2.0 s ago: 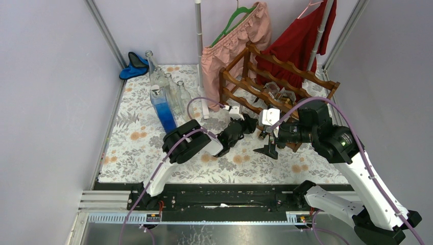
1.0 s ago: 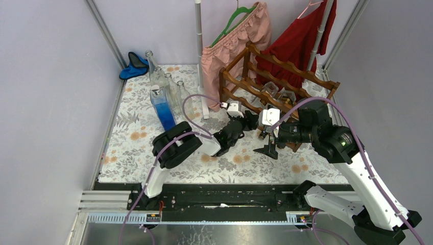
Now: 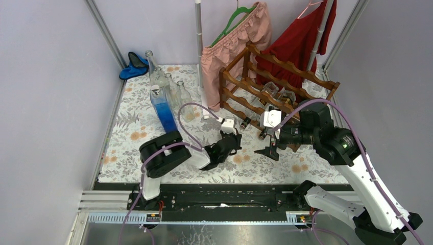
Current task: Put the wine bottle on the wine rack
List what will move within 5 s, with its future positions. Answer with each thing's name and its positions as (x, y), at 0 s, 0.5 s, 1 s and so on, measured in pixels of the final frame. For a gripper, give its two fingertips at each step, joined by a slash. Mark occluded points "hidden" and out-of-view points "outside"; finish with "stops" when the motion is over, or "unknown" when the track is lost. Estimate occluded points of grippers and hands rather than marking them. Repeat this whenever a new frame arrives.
robot's left gripper: (241, 135)/(241, 135) (245, 131)/(245, 131) (249, 128)/(249, 128) (241, 139)/(246, 141) (238, 131)/(243, 132) (242, 128)/(245, 129) (243, 128)/(248, 130) (234, 141)/(242, 145) (202, 108)/(220, 115) (149, 84)/(174, 84) (140, 94)/(163, 92)
robot's right gripper: (254, 150)/(257, 125) (255, 151)/(258, 125) (255, 151)/(258, 125) (255, 151)/(258, 126) (255, 152)/(258, 126) (255, 152)/(258, 127) (255, 152)/(258, 127) (255, 160)/(256, 135) (252, 164)/(250, 140) (247, 162)/(244, 140) (244, 161)/(242, 140)

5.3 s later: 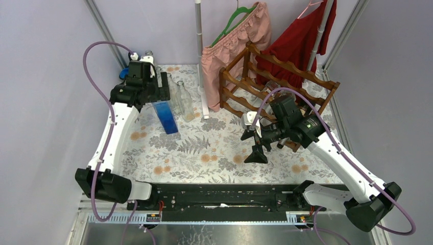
blue square glass bottle: (163, 111) (172, 117) (182, 124) (207, 145) (221, 153) (224, 151) (226, 148) (229, 147) stops
robot's left gripper: (145, 96)/(166, 95) (152, 100)/(170, 99) (161, 107)/(175, 108) (199, 130)/(206, 139) (215, 131)/(219, 142) (218, 131)/(221, 142) (218, 130)/(220, 141) (207, 131)/(215, 144) (192, 136)/(205, 140) (204, 142)/(213, 136) (211, 150)/(218, 145)
robot's right gripper: (244, 161)/(241, 140) (243, 161)/(240, 140) (243, 161)/(240, 140) (238, 156)/(234, 135) (231, 158)/(228, 139) (229, 163)/(226, 147) (228, 163)/(226, 151) (233, 162)/(232, 150) stops

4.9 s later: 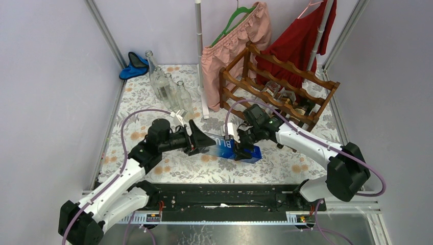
blue square glass bottle: (230, 148) (231, 149) (233, 150) (233, 150) (233, 151) (228, 154) (220, 150) (215, 136) (211, 128) (210, 125) (211, 124)
robot's left gripper: (210, 149)/(218, 144) (211, 152)/(218, 147) (210, 154)/(217, 150) (210, 156)/(217, 151) (211, 158)/(217, 152) (206, 166)/(209, 159) (202, 156)/(202, 150) (199, 149)/(199, 141) (198, 141)/(198, 133) stops
robot's right gripper: (235, 160)/(233, 147) (236, 160)/(234, 147) (238, 159)/(235, 146) (239, 159)/(236, 146) (239, 160)/(236, 146) (230, 154)/(226, 133) (233, 139)/(231, 116) (237, 136)/(236, 113) stops

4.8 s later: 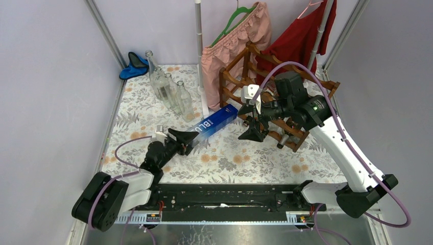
blue square glass bottle: (210, 125) (212, 123) (215, 120) (217, 116) (222, 113) (228, 109) (232, 106) (233, 105) (234, 104) (235, 102) (236, 101)
robot's left gripper: (199, 139)/(199, 132) (200, 138)/(200, 130) (201, 133)/(201, 125) (203, 130)/(203, 122) (211, 126)/(213, 118) (220, 119)/(221, 112) (221, 121)/(223, 113) (219, 126)/(222, 116) (215, 127)/(221, 119) (205, 132)/(214, 128) (209, 124)/(222, 131)
robot's right gripper: (238, 138)/(238, 114) (238, 138)/(238, 114) (238, 138)/(238, 114) (239, 138)/(238, 114) (239, 138)/(238, 115) (239, 139)/(238, 116) (239, 139)/(238, 116) (239, 141)/(239, 120) (240, 142)/(239, 120) stops

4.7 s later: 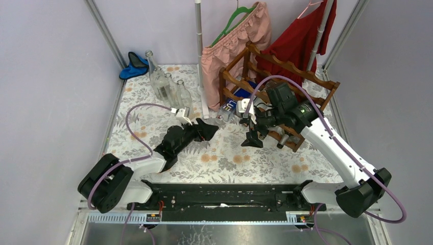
robot's left gripper: (207, 126)/(219, 127) (213, 116)/(227, 125) (214, 113)/(228, 121) (213, 113)/(228, 120) (217, 108)/(232, 115) (221, 108)/(234, 114) (224, 109)/(234, 113) (223, 117)/(231, 117) (223, 117)/(229, 116) (224, 117)/(232, 117) (223, 114)/(233, 116)

